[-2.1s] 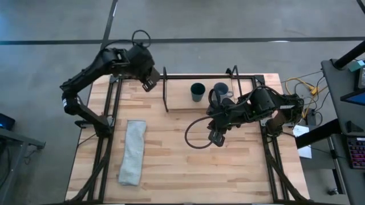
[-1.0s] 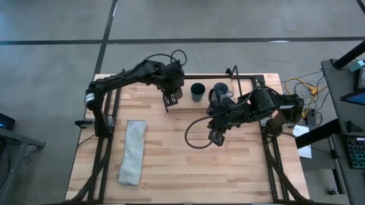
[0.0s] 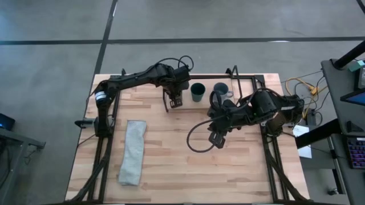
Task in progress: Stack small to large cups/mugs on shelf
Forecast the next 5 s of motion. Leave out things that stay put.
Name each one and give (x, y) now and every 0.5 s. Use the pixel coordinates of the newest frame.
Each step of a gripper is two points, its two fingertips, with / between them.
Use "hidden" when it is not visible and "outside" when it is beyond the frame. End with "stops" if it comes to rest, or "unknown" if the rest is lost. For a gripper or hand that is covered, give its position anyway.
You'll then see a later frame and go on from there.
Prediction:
robot's left gripper: (176, 95)/(176, 95) (177, 95)/(177, 95) (178, 92)/(179, 94) (175, 88)/(176, 90) (154, 79)/(156, 81) (143, 75)/(145, 77) (138, 80)/(139, 82) (141, 94)/(141, 97) (134, 101)/(134, 103) (136, 103)/(136, 105) (139, 106)/(139, 108)
robot's right gripper: (209, 128)/(210, 126) (209, 129)/(210, 127) (209, 129)/(210, 127) (209, 129)/(210, 127) (207, 125)/(208, 122) (195, 111)/(195, 108) (196, 97)/(196, 95) (211, 101)/(211, 99) (217, 103)/(217, 101) (222, 106)/(222, 104) (226, 107)/(226, 106)

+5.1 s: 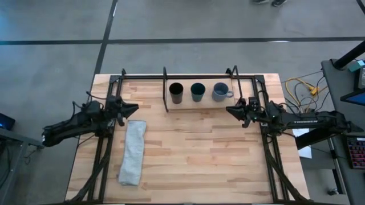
robot's right gripper: (226, 108)/(226, 107) (226, 110)/(226, 109) (226, 110)/(226, 109) (225, 112)/(225, 111) (224, 115)/(225, 114) (225, 119)/(226, 118) (225, 119)/(226, 118) (226, 117)/(226, 116) (230, 112)/(230, 112) stops

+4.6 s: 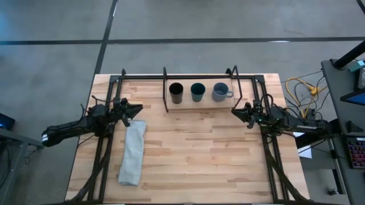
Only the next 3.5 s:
robot's left gripper: (143, 107)/(144, 108) (144, 107)/(144, 109) (144, 108)/(145, 110) (145, 117)/(145, 120) stops
robot's right gripper: (232, 111)/(232, 110) (231, 111)/(231, 110) (231, 112)/(231, 110) (230, 120)/(230, 118) stops

